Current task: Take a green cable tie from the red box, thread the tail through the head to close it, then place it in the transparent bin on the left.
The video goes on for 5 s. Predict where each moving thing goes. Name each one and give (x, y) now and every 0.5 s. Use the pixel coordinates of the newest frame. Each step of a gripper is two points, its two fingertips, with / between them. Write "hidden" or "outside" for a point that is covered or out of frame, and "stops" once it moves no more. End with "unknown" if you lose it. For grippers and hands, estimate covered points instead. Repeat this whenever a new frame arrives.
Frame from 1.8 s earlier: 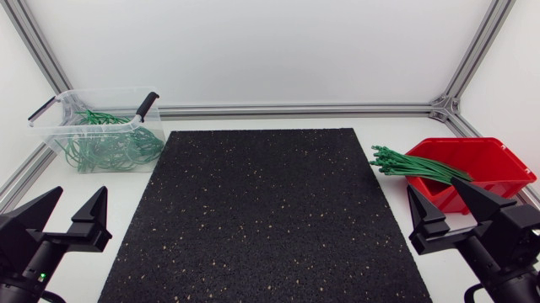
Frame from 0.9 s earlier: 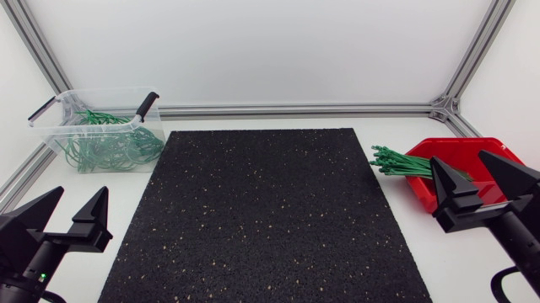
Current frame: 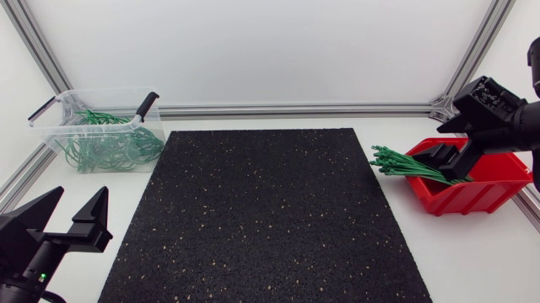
green cable tie: (421, 167) (421, 167) (428, 173) (435, 180) (439, 184) (439, 184) (440, 184) (440, 180) (440, 176) (430, 170) (393, 206)
right gripper: (412, 157)/(436, 129) (409, 194)/(414, 160) (412, 204)/(414, 169) (415, 214)/(414, 178) (415, 215)/(415, 182) (415, 207)/(415, 189) (418, 196)/(418, 192) (420, 185)/(420, 182) (423, 174)/(423, 171) (421, 162)/(421, 159) (383, 195)/(384, 192)

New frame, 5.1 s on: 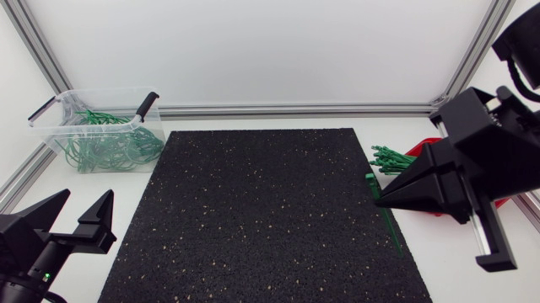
green cable tie: (385, 215) (348, 226) (312, 236) (285, 241) (285, 240) (282, 237) (281, 228) (281, 221) (282, 218) stops
left gripper: (69, 189)/(112, 189) (79, 186)/(119, 187) (88, 183)/(125, 185) (105, 173)/(134, 175) (173, 170)/(189, 180) (227, 168)/(239, 183) (264, 172)/(275, 181) (279, 171)/(287, 176) (281, 166)/(287, 169) stops
right gripper: (374, 204)/(375, 200) (335, 206)/(335, 203) (297, 209)/(296, 206) (271, 205)/(270, 202) (270, 204)/(269, 201) (270, 202)/(269, 199) (273, 197)/(272, 193) (276, 191)/(275, 188) (278, 187)/(277, 183) stops

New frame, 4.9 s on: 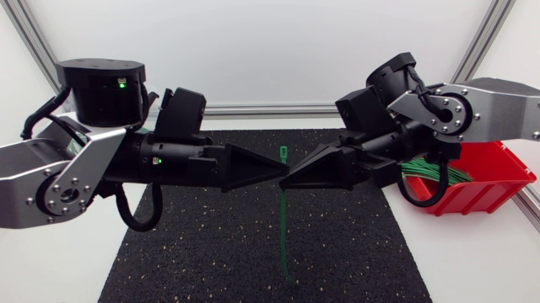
green cable tie: (283, 215) (284, 215) (284, 216) (283, 216) (270, 213) (238, 205) (224, 208) (217, 211) (215, 215) (218, 218) (221, 222)
left gripper: (285, 167)/(289, 170) (284, 167)/(289, 170) (284, 165)/(288, 167) (283, 162)/(287, 164) (268, 150)/(271, 152) (232, 124)/(234, 127) (215, 119)/(218, 123) (208, 121)/(210, 124) (209, 126)/(210, 129) (215, 135)/(217, 138) (222, 145)/(224, 147)
right gripper: (280, 185)/(279, 182) (282, 184)/(281, 181) (281, 184)/(280, 181) (279, 184)/(278, 180) (283, 193)/(282, 183) (295, 217)/(294, 191) (300, 227)/(304, 191) (282, 201)/(289, 160) (260, 190)/(256, 151) (234, 234)/(228, 201) (207, 292)/(202, 264)

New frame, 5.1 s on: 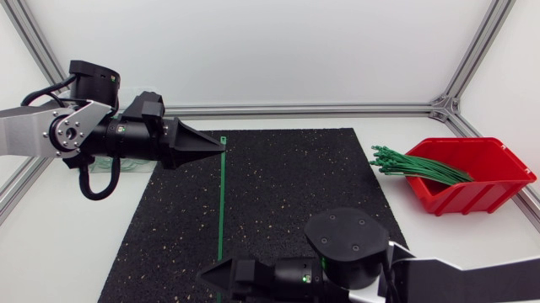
green cable tie: (222, 223) (224, 222) (224, 222) (227, 223) (228, 226) (230, 231) (225, 241) (217, 250) (224, 248) (241, 240) (258, 233)
left gripper: (224, 146)/(225, 149) (228, 144)/(229, 146) (228, 144)/(229, 146) (229, 145)/(231, 148) (229, 147)/(231, 149) (228, 147)/(229, 150) (226, 154)/(228, 157) (224, 163)/(226, 167) (228, 166)/(230, 170) (236, 166)/(239, 171) (244, 166)/(247, 172)
right gripper: (202, 301)/(197, 276) (208, 301)/(205, 301) (215, 300)/(215, 295) (219, 299)/(219, 295) (221, 298)/(221, 294) (219, 297)/(219, 294) (215, 298)/(215, 295) (202, 301)/(204, 299) (209, 297)/(212, 294) (231, 287)/(235, 281) (254, 276)/(259, 268)

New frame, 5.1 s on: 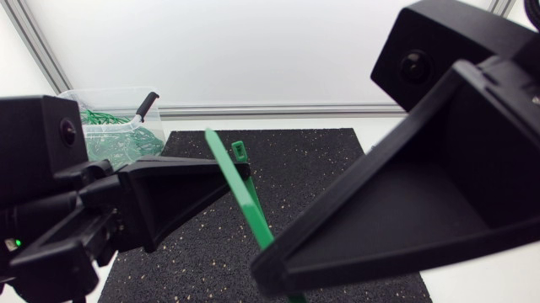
green cable tie: (262, 231) (271, 231) (276, 230) (275, 226) (274, 225) (273, 225) (273, 225) (269, 223) stops
left gripper: (246, 166)/(249, 172) (249, 163)/(253, 168) (247, 160)/(251, 165) (240, 157)/(244, 164) (242, 162)/(247, 168) (240, 159)/(245, 166) (239, 157)/(244, 164) (239, 157)/(244, 163) (241, 161)/(247, 168) (241, 162)/(247, 169) (241, 166)/(246, 173)
right gripper: (258, 274)/(263, 265) (265, 254)/(269, 246) (267, 235)/(270, 229) (266, 226)/(269, 220) (261, 224)/(265, 218) (262, 225)/(265, 219) (263, 227)/(266, 221) (258, 231)/(261, 224) stops

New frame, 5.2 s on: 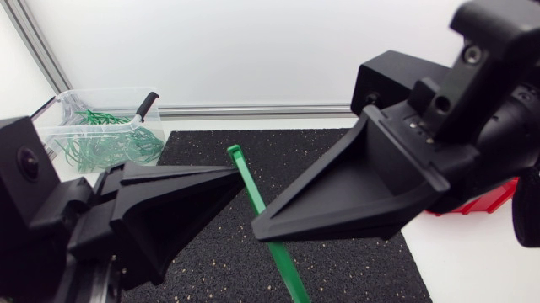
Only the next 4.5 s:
green cable tie: (268, 226) (266, 224) (260, 222) (254, 219) (249, 212) (246, 216) (244, 222) (241, 224) (247, 227) (252, 225)
left gripper: (241, 168)/(246, 175) (238, 163)/(243, 171) (235, 164)/(240, 171) (232, 168)/(237, 175) (225, 165)/(231, 171) (222, 172)/(228, 179) (224, 181)/(229, 187) (226, 183)/(231, 188) (231, 189)/(236, 194) (237, 196)/(242, 201)
right gripper: (256, 231)/(259, 225) (253, 229)/(256, 223) (241, 221)/(246, 216) (233, 209)/(238, 205) (234, 201)/(238, 197) (226, 194)/(232, 191) (222, 183)/(228, 182) (228, 173)/(235, 180) (240, 151)/(254, 182) (236, 154)/(251, 186)

